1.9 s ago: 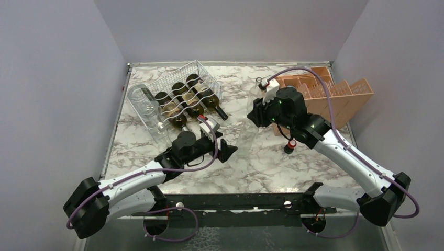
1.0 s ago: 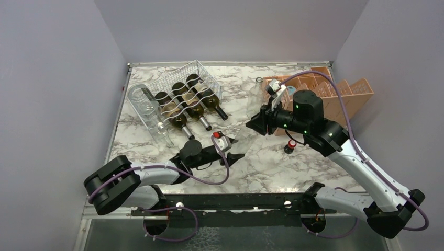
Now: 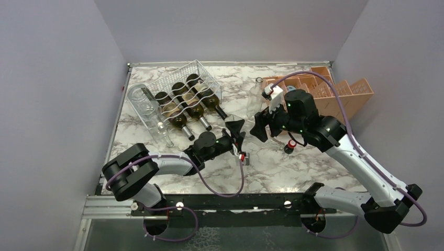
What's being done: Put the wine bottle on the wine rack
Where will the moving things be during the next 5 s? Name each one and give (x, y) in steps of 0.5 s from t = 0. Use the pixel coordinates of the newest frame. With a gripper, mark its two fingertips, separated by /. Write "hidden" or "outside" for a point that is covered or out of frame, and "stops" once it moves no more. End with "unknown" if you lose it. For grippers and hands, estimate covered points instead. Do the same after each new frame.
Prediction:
clear glass bottle: (253, 130) (250, 130) (250, 130) (248, 130) (247, 124) (235, 111) (208, 107) (180, 103) (166, 100) (167, 102) (168, 103)
robot's left gripper: (245, 121)/(246, 132) (246, 121)/(245, 131) (246, 122)/(245, 131) (243, 121)/(243, 131) (239, 113)/(242, 130) (205, 103)/(226, 118) (160, 88)/(186, 91) (153, 94)/(181, 94) (147, 94)/(175, 94) (140, 94)/(168, 93) (143, 94)/(171, 93)
robot's right gripper: (251, 131)/(264, 120) (254, 143)/(266, 134) (252, 146)/(262, 139) (249, 147)/(259, 140) (249, 141)/(259, 135) (243, 124)/(253, 119) (212, 125)/(222, 120) (174, 118)/(184, 113) (165, 112)/(175, 108) (165, 114)/(177, 109) (164, 112)/(179, 105)

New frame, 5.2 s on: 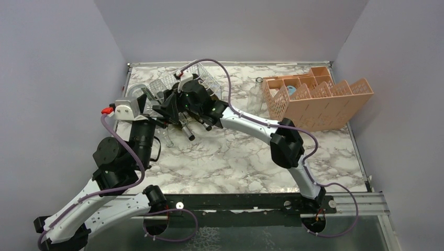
robot's left gripper: (147, 93)/(175, 93) (165, 91)/(192, 93) (185, 89)/(211, 93) (198, 88)/(224, 94) (206, 87)/(230, 95) (223, 105)/(241, 117) (237, 109)/(253, 122) (242, 105)/(257, 119) (246, 104)/(256, 114) (242, 94)/(250, 105) (238, 93)/(241, 103)
robot's right gripper: (162, 105)/(179, 98) (204, 84)/(224, 79) (245, 77)/(267, 78) (252, 86)/(263, 86) (256, 87)/(262, 87) (258, 87)/(263, 86) (258, 86)/(264, 85) (257, 88)/(263, 87) (259, 89)/(266, 87) (266, 96)/(285, 89) (262, 111)/(278, 96)

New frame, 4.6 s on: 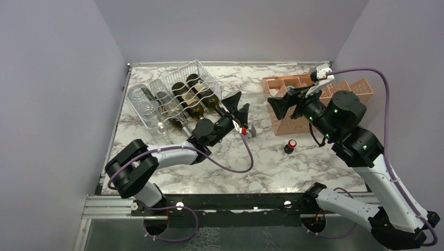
clear glass bottle: (258, 102) (254, 110) (250, 117) (249, 118) (248, 119) (247, 114) (227, 104) (205, 94) (190, 91) (184, 91) (183, 92)
robot's left gripper: (242, 93)/(248, 103) (238, 96)/(240, 106) (239, 103)/(237, 114) (239, 106)/(237, 117) (239, 106)/(237, 117) (236, 98)/(236, 115) (205, 86)/(224, 102) (182, 76)/(210, 79) (175, 82)/(202, 82) (163, 82)/(190, 79) (163, 82)/(190, 79)
robot's right gripper: (270, 97)/(289, 89) (259, 116)/(274, 100) (253, 126)/(265, 110) (251, 135)/(261, 121) (249, 135)/(257, 125) (249, 128)/(257, 120) (237, 113)/(246, 107) (204, 106)/(214, 101) (189, 102)/(199, 98) (184, 102)/(194, 98) (180, 103)/(195, 97)

